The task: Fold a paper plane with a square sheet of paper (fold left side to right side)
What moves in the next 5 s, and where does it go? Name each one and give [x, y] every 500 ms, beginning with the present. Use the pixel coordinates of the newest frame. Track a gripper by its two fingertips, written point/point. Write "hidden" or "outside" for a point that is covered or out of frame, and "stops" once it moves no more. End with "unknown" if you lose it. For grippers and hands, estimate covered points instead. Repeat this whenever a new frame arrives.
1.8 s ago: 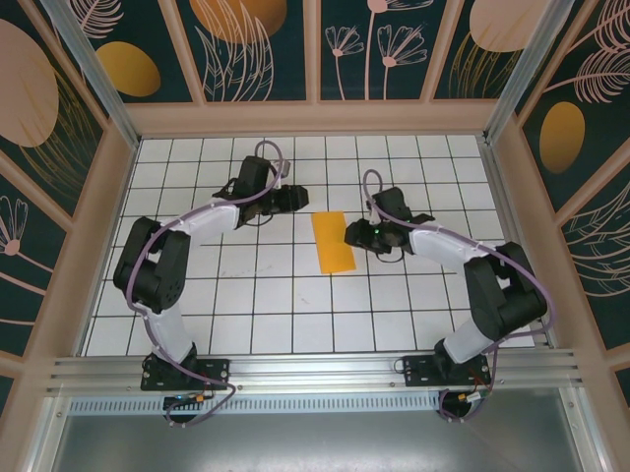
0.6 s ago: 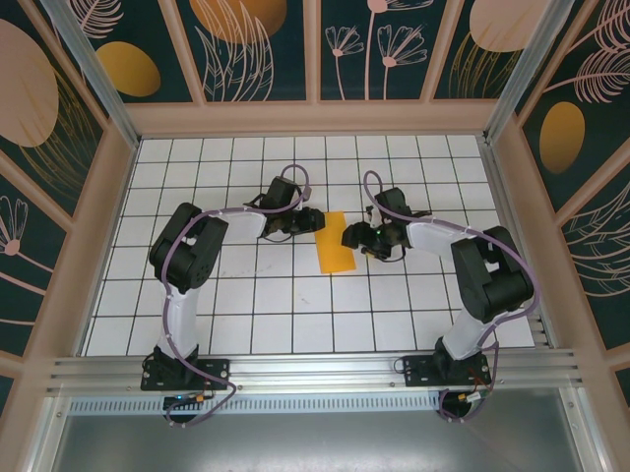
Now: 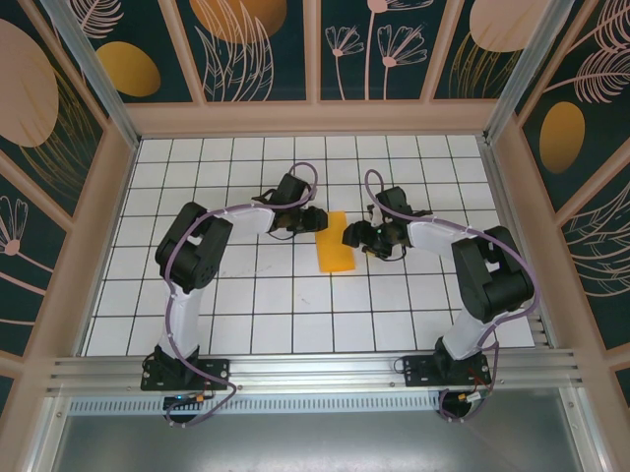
robot's left gripper: [314, 225]/[324, 224] [315, 225]/[324, 224] [314, 224]/[325, 223] [295, 220]/[310, 222] [318, 258]/[334, 267] [333, 256]/[353, 271] [331, 258]/[347, 270] [337, 262]/[340, 265] [338, 262]/[338, 262] [331, 253]/[332, 253] [330, 252]/[331, 253]
robot's right gripper: [345, 242]/[363, 250] [341, 245]/[356, 252] [334, 242]/[347, 250] [332, 236]/[343, 244] [332, 230]/[342, 240] [330, 229]/[341, 239] [329, 229]/[340, 238] [330, 227]/[341, 236] [332, 226]/[343, 235] [339, 215]/[352, 226] [355, 248]/[358, 250]

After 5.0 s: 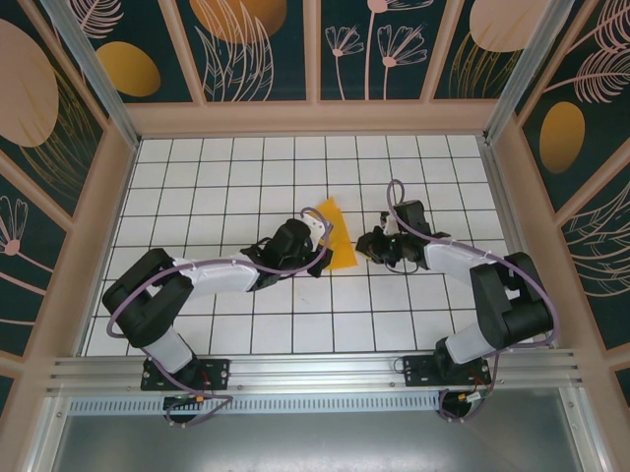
robot's left gripper: [330, 252]/[331, 253] [329, 252]/[329, 252] [318, 254]/[319, 254] stops
robot's right gripper: [355, 248]/[358, 250] [347, 252]/[348, 253] [348, 257]/[349, 258] [347, 257]/[348, 258] [347, 257]/[348, 258] [347, 257]/[348, 258] [346, 257]/[348, 258] [344, 247]/[347, 248] [327, 238]/[329, 239] [327, 242]/[329, 243] [329, 245]/[331, 246]

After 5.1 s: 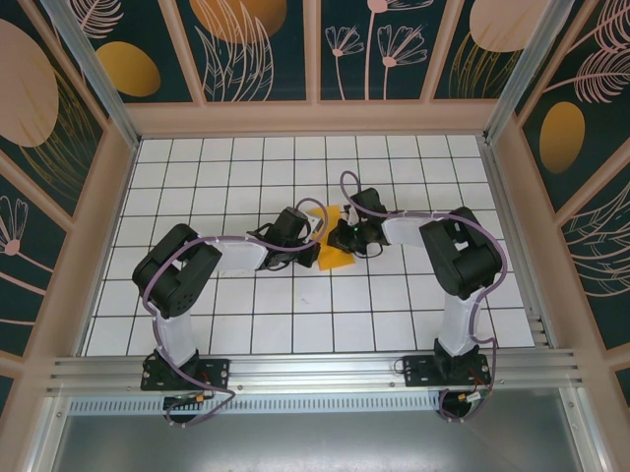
robot's left gripper: [316, 251]/[316, 251] [315, 239]/[321, 241] [326, 253]/[331, 255] [326, 264]/[331, 265] [325, 265]/[329, 266] [326, 266]/[329, 267] [326, 266]/[328, 267] [326, 266]/[328, 267] [326, 266]/[328, 267] [324, 251]/[339, 255] [340, 237]/[347, 238]
robot's right gripper: [329, 245]/[331, 246] [329, 245]/[331, 246] [329, 245]/[331, 246] [329, 245]/[331, 246] [329, 244]/[331, 245] [331, 248]/[332, 248] [331, 250]/[331, 250] [345, 233]/[346, 233] [344, 226]/[345, 226] [359, 226]/[361, 227] [368, 231]/[374, 234]

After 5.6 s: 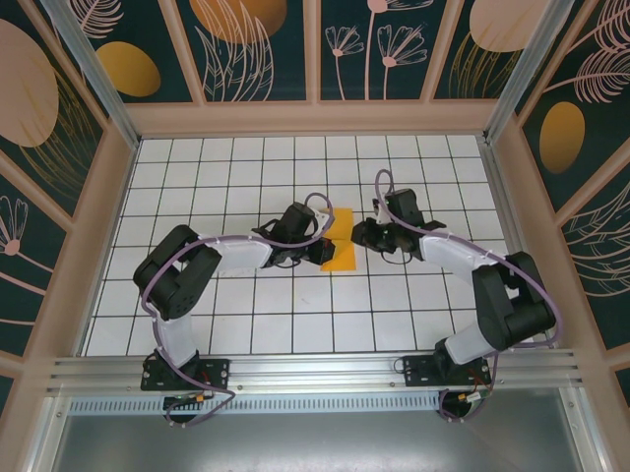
robot's left gripper: [333, 251]/[333, 252] [329, 248]/[332, 249] [326, 247]/[331, 249] [324, 249]/[329, 251] [326, 248]/[331, 250] [331, 265]/[335, 266] stops
robot's right gripper: [352, 237]/[358, 239] [343, 246]/[348, 248] [340, 240]/[344, 242] [337, 244]/[341, 245] [337, 244]/[341, 246] [337, 244]/[341, 246] [336, 244]/[340, 245] [336, 244]/[340, 245] [336, 244]/[340, 245] [333, 240]/[335, 241] [329, 253]/[331, 253]

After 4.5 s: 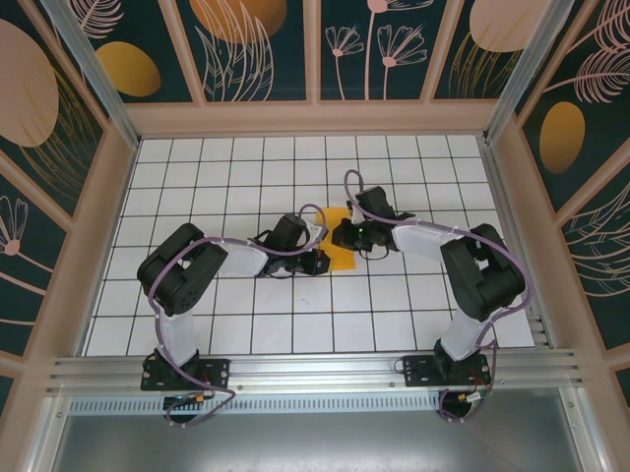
orange sheet of paper: [336, 239] [336, 239] [336, 239] [336, 239] [336, 238] [335, 238] [334, 239] [333, 240] [331, 239] [331, 239] [334, 215]
robot's left gripper: [329, 266]/[330, 266] [329, 266]/[330, 266] [329, 266]/[330, 266] [329, 266]/[330, 266] [329, 266]/[330, 266] [328, 266]/[331, 266] [318, 243]/[330, 246] [326, 246]/[327, 246] [320, 247]/[321, 247] [318, 245]/[319, 245] [311, 241]/[321, 243]
robot's right gripper: [333, 241]/[334, 241] [330, 253]/[331, 253] [336, 248]/[338, 249] [345, 241]/[347, 241] [347, 238]/[349, 239] [359, 225]/[370, 230] [363, 234]/[379, 241] [356, 238]/[371, 245] [337, 238]/[349, 244] [334, 239]/[345, 245] [332, 236]/[336, 238]

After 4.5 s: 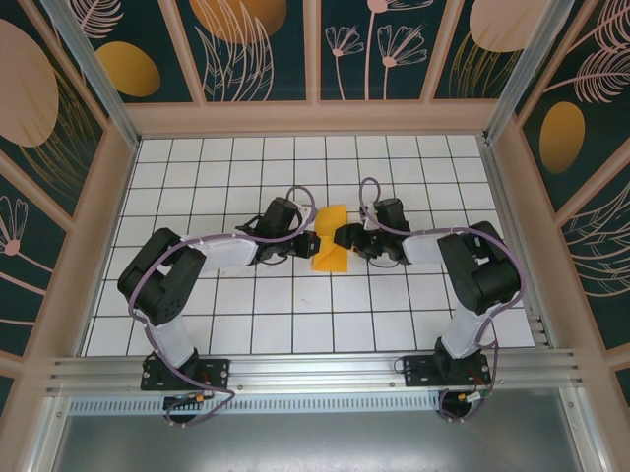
orange sheet of paper: [331, 239] [334, 215] [338, 192] [335, 185] [330, 183] [326, 181] [313, 202] [300, 223] [308, 231] [317, 234] [318, 234]
robot's left gripper: [318, 245]/[319, 245] [311, 242]/[321, 243] [284, 201]/[310, 203] [308, 200]/[321, 204] [318, 199]/[320, 200] [316, 200]/[316, 200] [293, 214]/[293, 214] [288, 243]/[289, 243] [310, 242]/[311, 243] [321, 233]/[339, 237] [278, 221]/[300, 216]
robot's right gripper: [334, 239]/[345, 245] [332, 236]/[336, 238] [347, 195]/[348, 196] [337, 185]/[338, 185] [336, 185]/[336, 185] [343, 186]/[346, 186] [405, 208]/[427, 219] [415, 228]/[437, 240] [410, 233]/[432, 245] [398, 238]/[420, 250] [346, 218]/[367, 227]

